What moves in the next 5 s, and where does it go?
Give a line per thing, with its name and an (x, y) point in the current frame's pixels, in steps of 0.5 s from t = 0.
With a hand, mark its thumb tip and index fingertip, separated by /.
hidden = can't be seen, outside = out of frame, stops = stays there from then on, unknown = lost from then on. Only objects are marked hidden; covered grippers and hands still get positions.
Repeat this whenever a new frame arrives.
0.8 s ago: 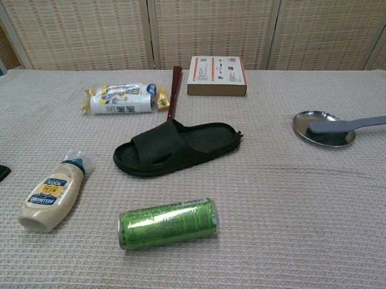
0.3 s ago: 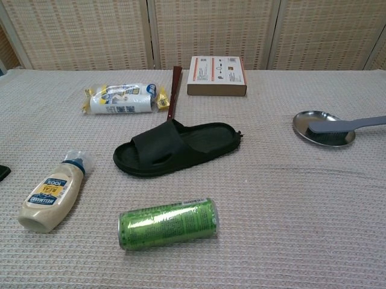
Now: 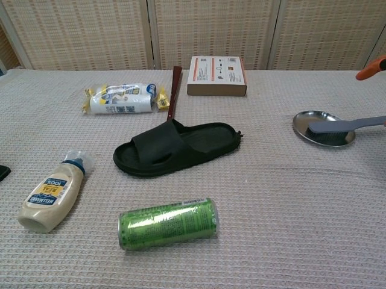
grey long-handled brush: (345, 128) (345, 128) (345, 128) (345, 128) (343, 128) (342, 129) (339, 123) (333, 110) (275, 107) (230, 119) (218, 126)
robot hand with orange fingertips: (385, 124)/(358, 77) (341, 137)/(321, 105) (326, 137)/(316, 119) (326, 137)/(320, 119) (323, 136)/(318, 118) (321, 136)/(314, 116) (318, 129)/(311, 110) (311, 118)/(304, 99) (260, 120)/(248, 102) (219, 135)/(203, 119) (208, 146)/(189, 129)

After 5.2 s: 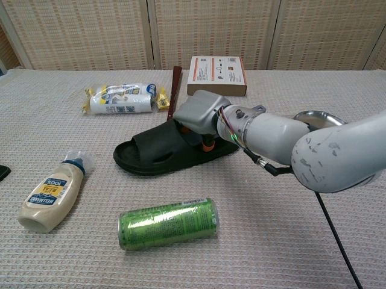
grey long-handled brush: (216, 129) (213, 132) (212, 134) (215, 132) (205, 136) (228, 112) (268, 82) (331, 82) (345, 115) (343, 124) (344, 123)
black slipper: (177, 148) (165, 151) (172, 150) (162, 153) (165, 157) (170, 153) (179, 151) stops
robot hand with orange fingertips: (206, 149)/(186, 132) (201, 151)/(182, 134) (200, 151)/(182, 134) (203, 148)/(186, 132) (194, 153)/(175, 136) (215, 120)/(198, 105) (254, 84)/(240, 72) (318, 87)/(303, 77) (331, 119)/(317, 109) (328, 129)/(310, 117) (331, 127)/(299, 98)

